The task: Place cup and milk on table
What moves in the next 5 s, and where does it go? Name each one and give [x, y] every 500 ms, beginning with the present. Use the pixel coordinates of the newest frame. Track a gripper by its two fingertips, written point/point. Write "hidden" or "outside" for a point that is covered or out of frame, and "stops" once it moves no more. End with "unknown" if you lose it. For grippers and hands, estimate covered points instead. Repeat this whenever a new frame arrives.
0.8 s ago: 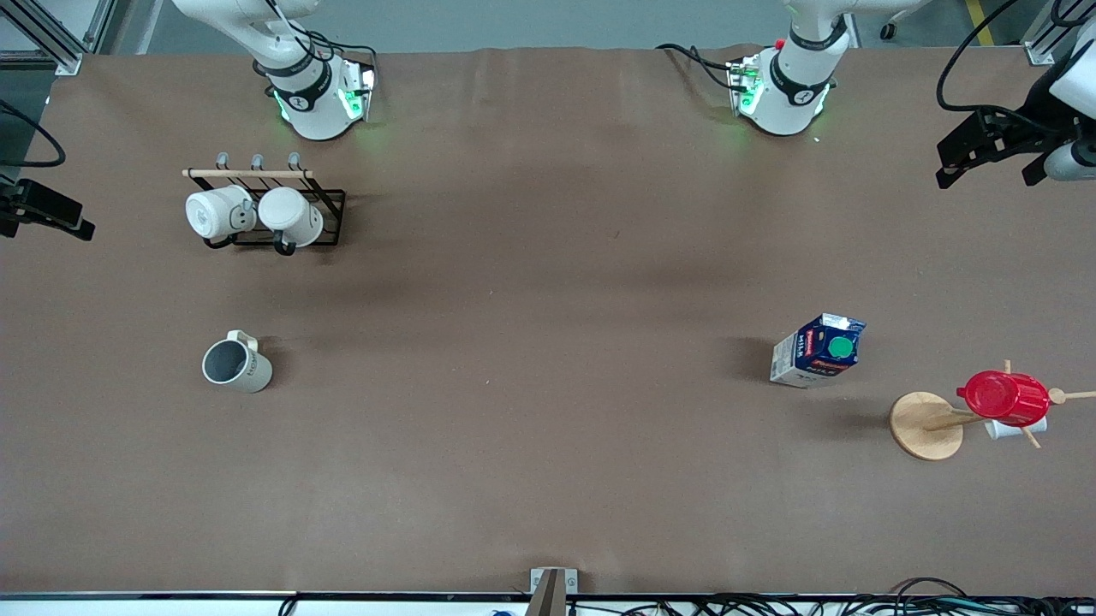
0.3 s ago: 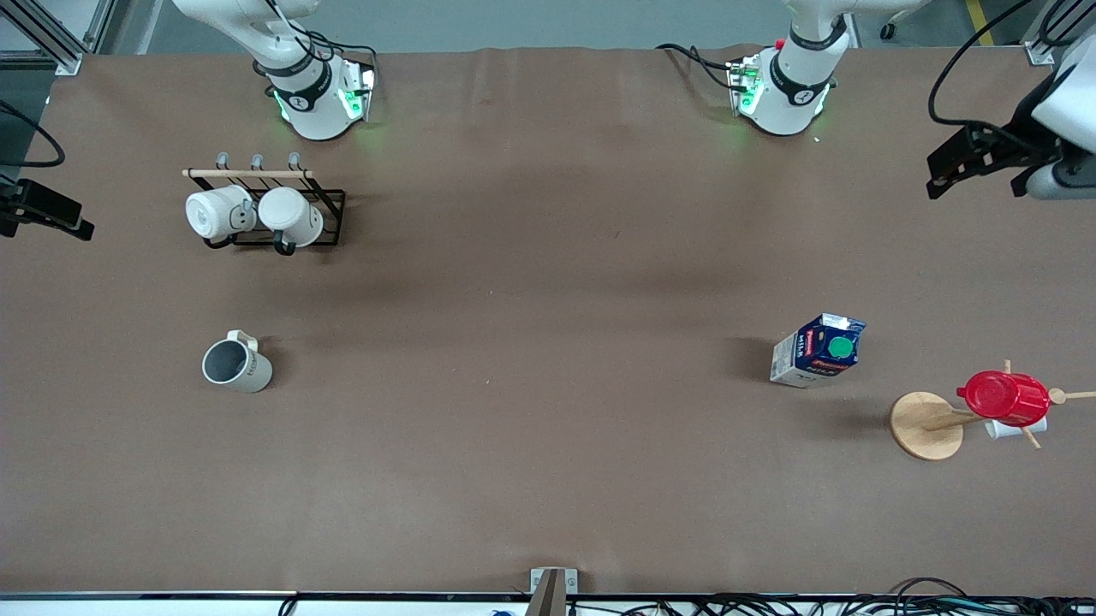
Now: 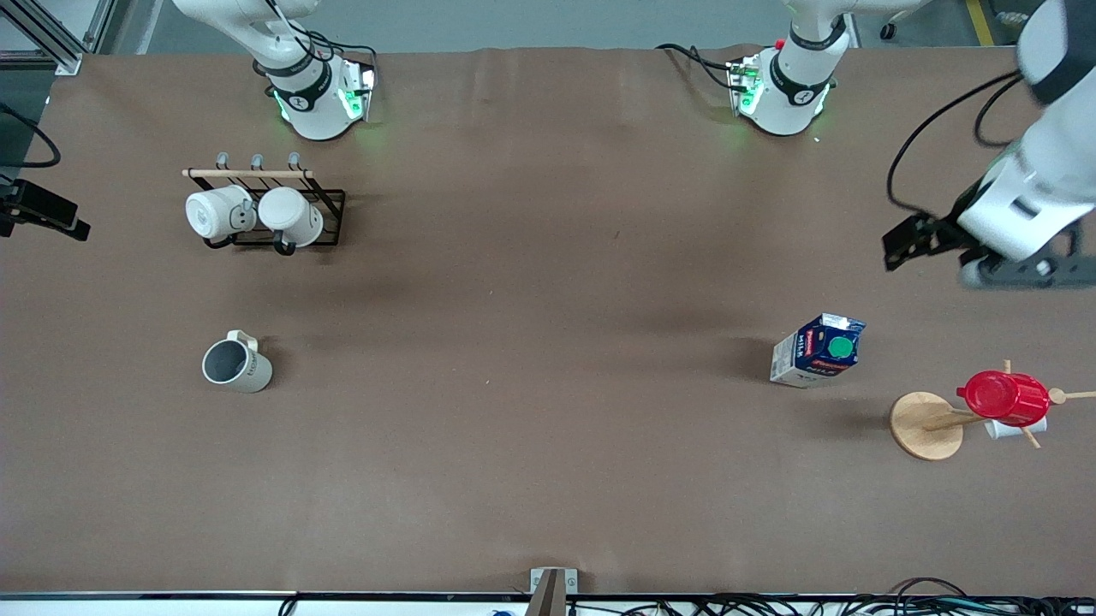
grey mug: [236, 363] [236, 363] [236, 363] [236, 363] [236, 363] [247, 360] [348, 345] [435, 336] [467, 342] [479, 341] [491, 341]
blue and white milk carton: [817, 351] [817, 351] [817, 351] [817, 351] [817, 351] [810, 351] [807, 346] [795, 340] [745, 332] [671, 325] [597, 318]
robot's left gripper: [889, 267]/[958, 266] [841, 318]/[900, 319] [816, 344]/[871, 345] [814, 345]/[851, 346] [820, 344]/[845, 345] [815, 340]/[842, 343] [810, 333]/[838, 336] [814, 327]/[842, 330] [741, 316]/[768, 317] [633, 312]/[658, 309] [566, 305]/[589, 301]
robot's right gripper: [15, 230]/[84, 234] [71, 307]/[132, 307] [161, 354]/[212, 351] [186, 366]/[232, 362] [209, 366]/[223, 366] [220, 366]/[222, 366] [299, 349]/[301, 349] [417, 338]/[419, 338] [448, 341]/[450, 341] [467, 340]/[469, 340] [477, 340]/[479, 340]

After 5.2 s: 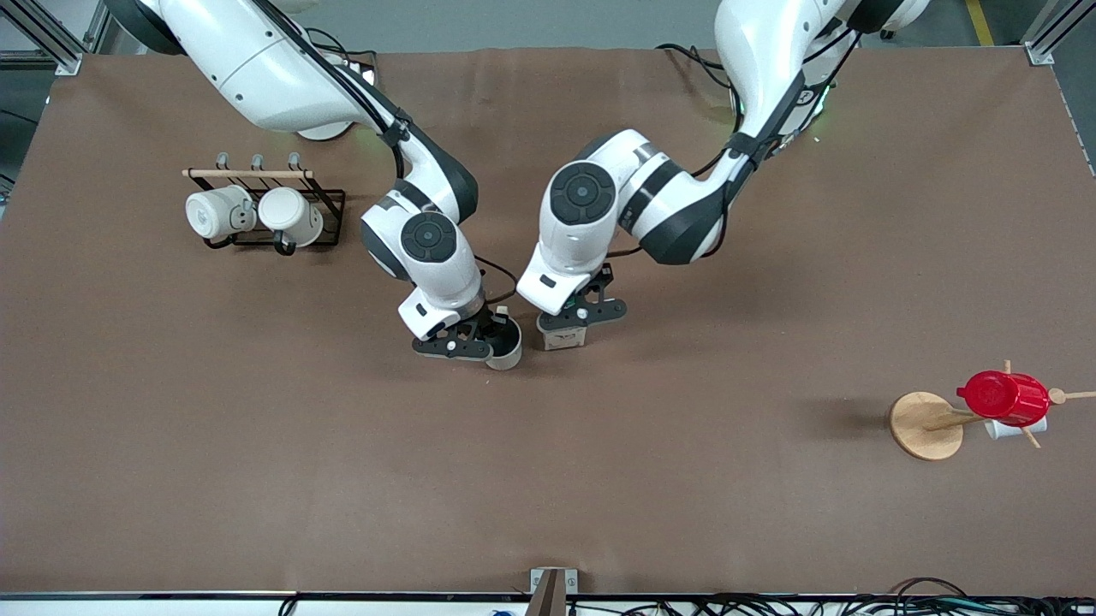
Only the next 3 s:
robot's left gripper: [551, 300]/[575, 296] [538, 308]/[562, 304] [524, 313]/[574, 303] [637, 342]/[700, 333] [857, 304]/[932, 298] [910, 229]/[983, 224] [911, 186]/[984, 185]
robot's right gripper: [478, 339]/[483, 339] [461, 340]/[498, 341] [378, 336]/[431, 337] [152, 320]/[216, 329] [0, 236]/[71, 243] outside/[64, 234] [5, 229]/[76, 234]

